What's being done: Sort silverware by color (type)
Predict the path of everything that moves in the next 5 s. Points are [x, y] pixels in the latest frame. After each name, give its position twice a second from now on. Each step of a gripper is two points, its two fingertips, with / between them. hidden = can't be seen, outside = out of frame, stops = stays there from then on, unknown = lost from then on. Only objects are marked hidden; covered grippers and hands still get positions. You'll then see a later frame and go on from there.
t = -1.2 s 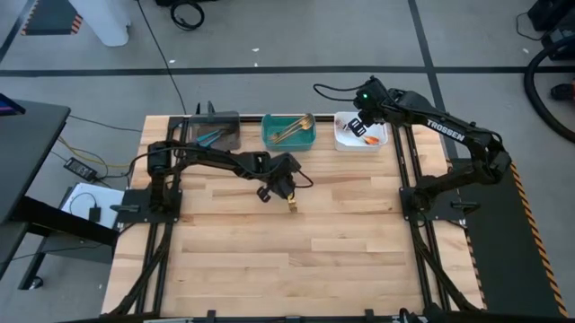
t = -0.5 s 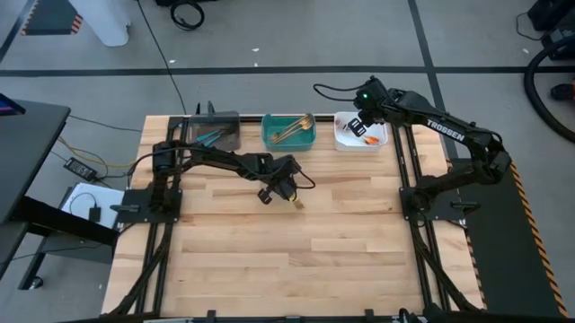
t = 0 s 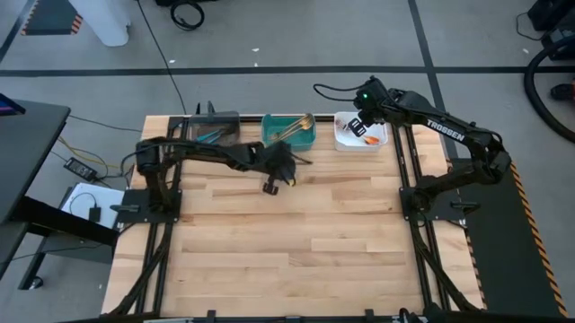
gold utensil: [289, 176] [291, 143] [294, 125] stops
robot's left gripper: [291, 173]/[291, 174] [281, 127]/[281, 128] [289, 119]/[289, 120] [295, 122]/[296, 123] [294, 116]/[296, 119] [256, 86]/[259, 90] [208, 100]/[211, 103] [197, 130]/[200, 133] [213, 150]/[215, 153] stops
robot's right gripper: [363, 115]/[367, 111] [360, 112]/[365, 109] [358, 109]/[362, 105] [358, 109]/[362, 105] [357, 109]/[361, 106] [374, 93]/[378, 90] [385, 100]/[388, 98] [362, 133]/[363, 130] [357, 144]/[358, 141] stops

